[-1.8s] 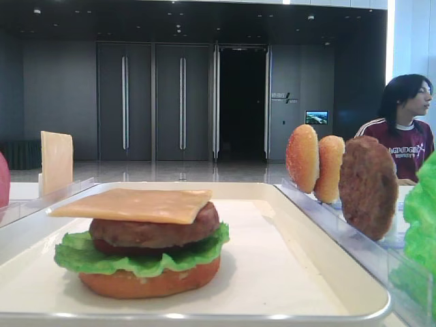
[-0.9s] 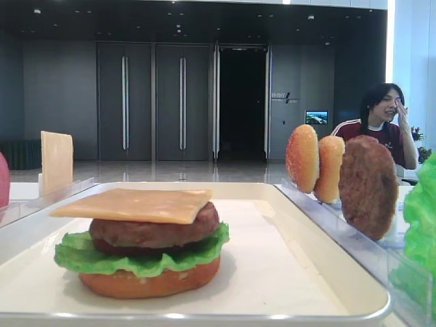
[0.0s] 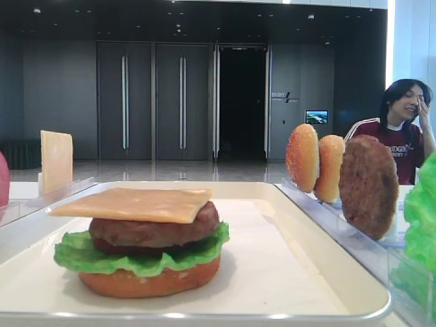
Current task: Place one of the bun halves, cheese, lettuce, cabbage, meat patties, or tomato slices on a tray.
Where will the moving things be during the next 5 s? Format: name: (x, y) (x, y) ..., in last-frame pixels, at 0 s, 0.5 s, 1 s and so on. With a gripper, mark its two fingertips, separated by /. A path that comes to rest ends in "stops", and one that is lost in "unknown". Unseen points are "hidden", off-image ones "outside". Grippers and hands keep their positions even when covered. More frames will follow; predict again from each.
sesame top bun: (302, 158) (302, 158) (302, 158) (302, 158) (302, 158) (302, 158) (302, 158) (302, 158) (302, 157) (295, 127) (280, 95)
robot's right gripper: outside (414, 65)/outside (398, 77)/(428, 79) (351, 65)/(384, 70) (279, 79)/(311, 84) (280, 116)/(313, 119) (279, 119)/(312, 123) (278, 141)/(311, 144) (291, 143)/(306, 144) (289, 128)/(305, 130) (277, 77)/(292, 81)

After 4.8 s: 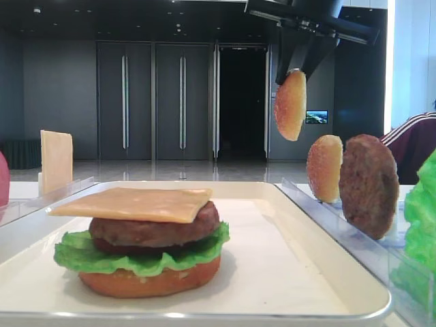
sesame top bun: (290, 105) (258, 75) (226, 46) (182, 23) (118, 49) (117, 92) (121, 130) (122, 140) (122, 142) stops
robot's right gripper: (280, 90)/(296, 94) (257, 34)/(272, 41) outside/(252, 5) outside/(215, 12) (133, 12)/(152, 40) (131, 72)/(150, 96) (136, 92)/(155, 116) (138, 100)/(157, 123) (138, 103)/(157, 126) (137, 102)/(159, 129) (137, 103)/(160, 131)

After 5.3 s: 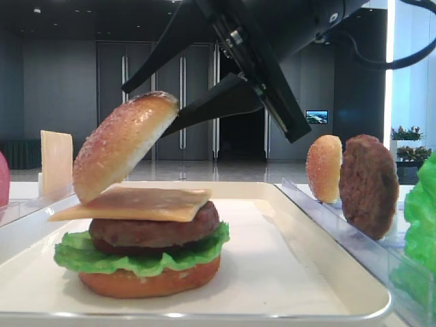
sesame top bun: (125, 146) (135, 154) (146, 164) (156, 183) stops
robot's right gripper: (135, 100)/(163, 134) (133, 99)/(172, 146) (154, 118)/(198, 160) (178, 111)/(223, 148) (203, 73)/(247, 103) (253, 43)/(294, 64) (397, 66)/outside outside outside stops

